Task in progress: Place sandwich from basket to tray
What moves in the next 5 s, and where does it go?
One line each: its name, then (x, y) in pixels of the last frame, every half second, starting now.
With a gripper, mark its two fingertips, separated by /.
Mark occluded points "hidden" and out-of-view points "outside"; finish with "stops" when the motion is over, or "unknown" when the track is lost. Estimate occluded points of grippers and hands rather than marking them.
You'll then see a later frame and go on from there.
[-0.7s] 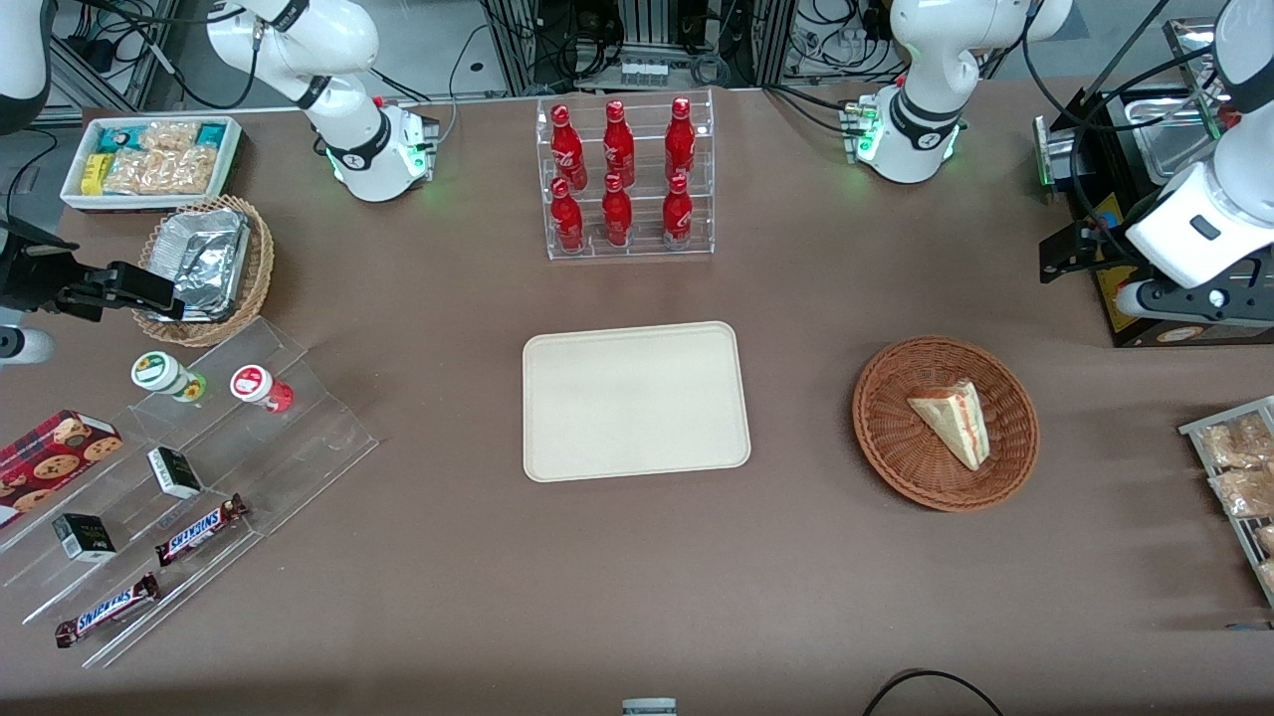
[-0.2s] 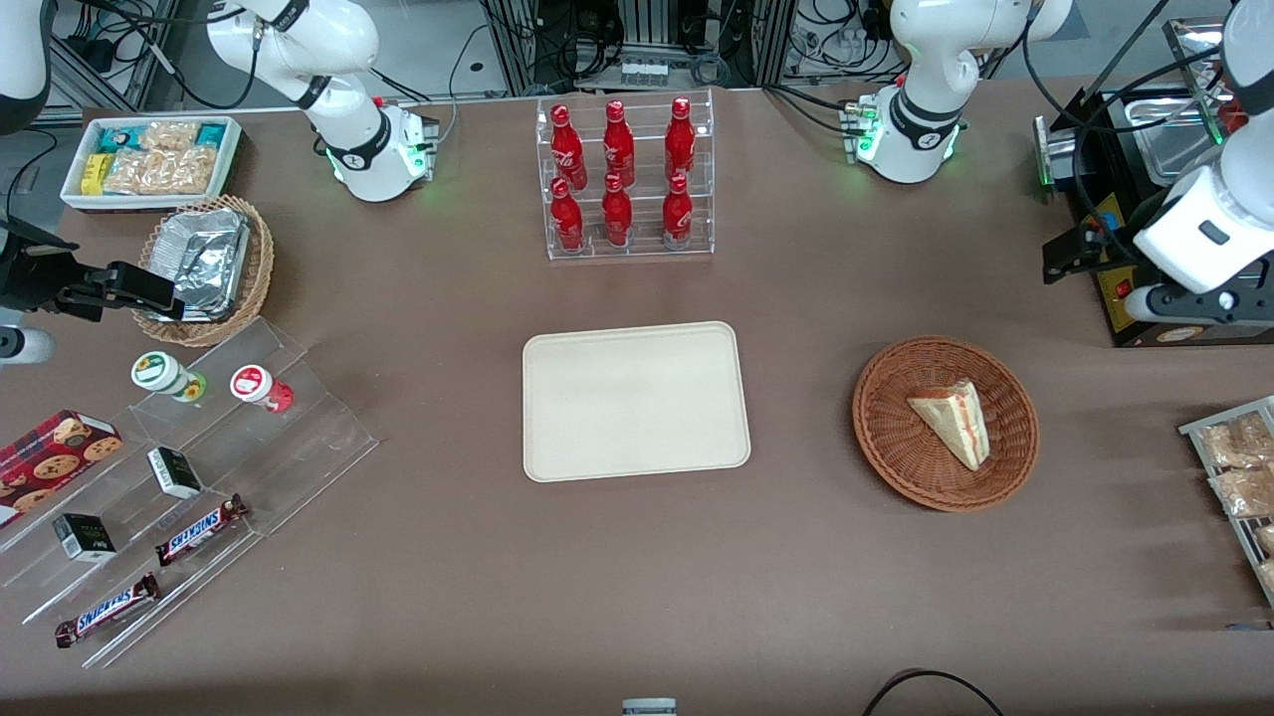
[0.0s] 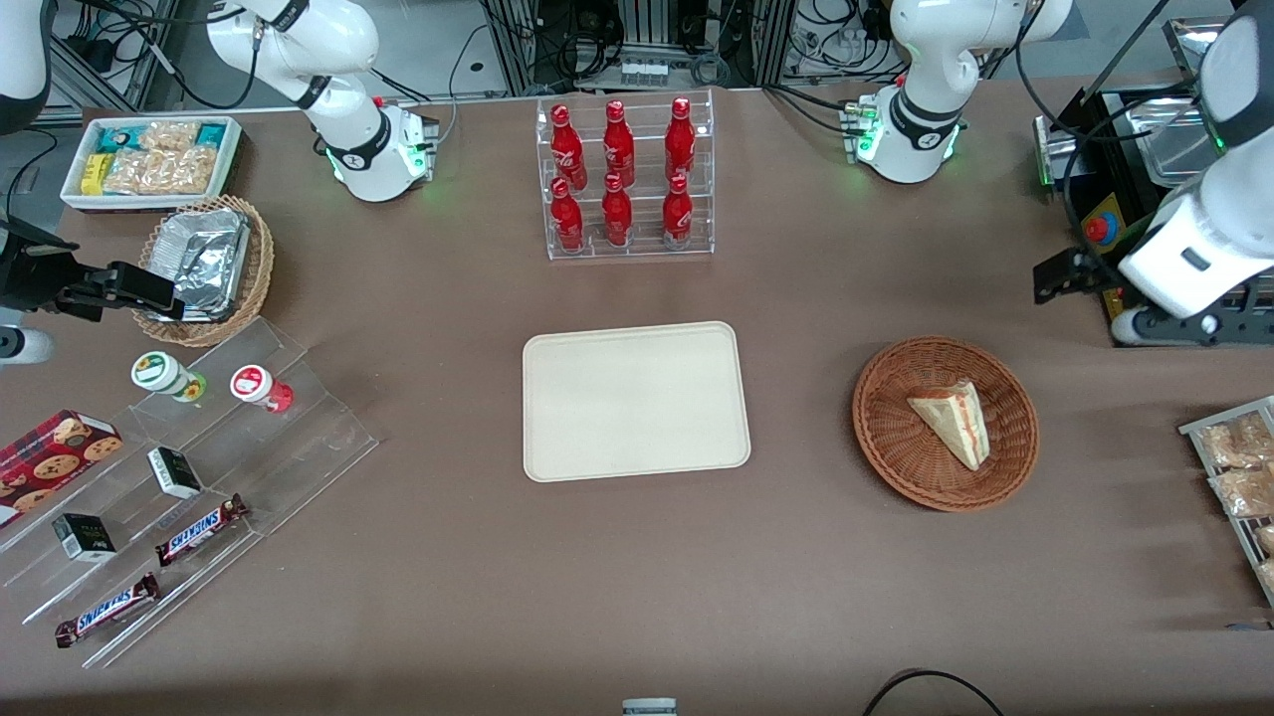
triangular sandwich: (955, 422) (955, 422) (955, 422) (955, 422) (955, 422) (955, 422) (959, 421) (941, 419) (854, 413) (748, 403) (663, 394)
gripper: (1038, 299)/(1118, 302) (994, 362)/(1063, 363) (966, 400)/(1028, 395) (959, 416)/(1009, 390) (953, 421)/(994, 389) (942, 424)/(981, 392) (944, 417)/(963, 402) (946, 400)/(957, 394) (851, 392)/(861, 390) (740, 370)/(750, 369) (657, 368)/(666, 367)

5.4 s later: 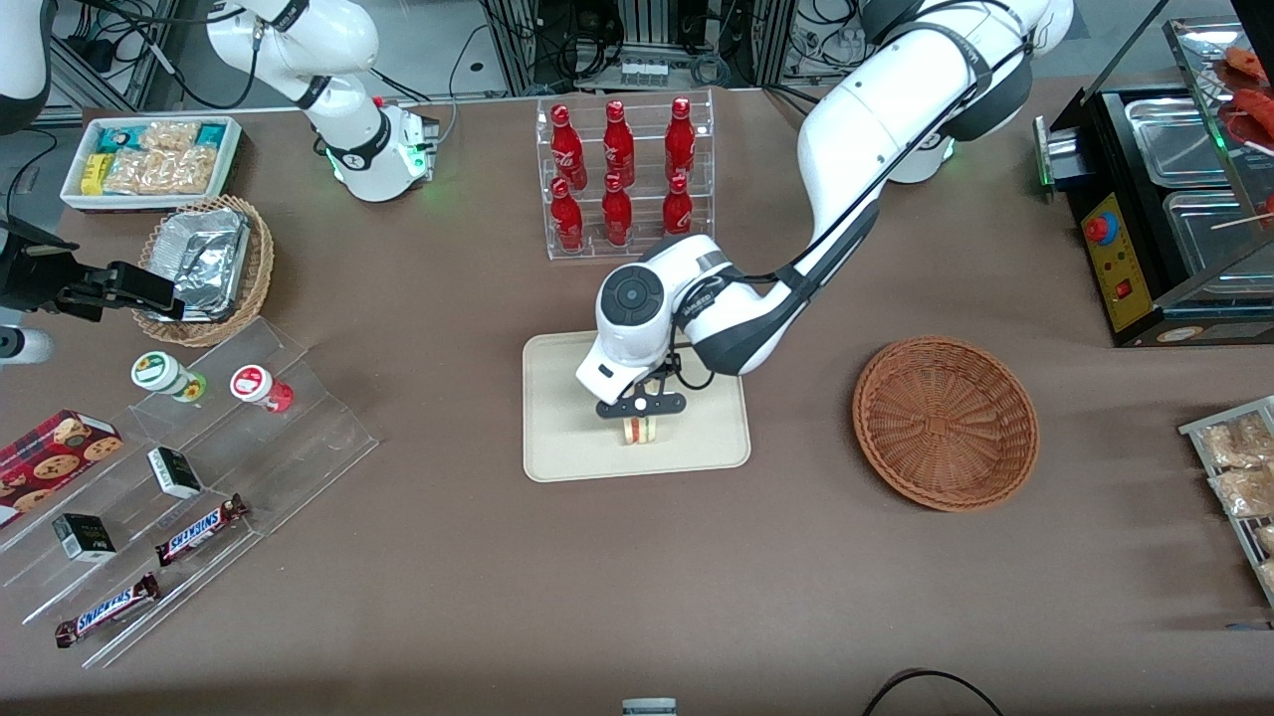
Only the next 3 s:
gripper: (634, 383)/(642, 382) (633, 388)/(642, 387) (618, 394)/(647, 389) (621, 400)/(680, 387) (747, 437)/(813, 426) (802, 428)/(870, 419) (897, 402)/(968, 401)

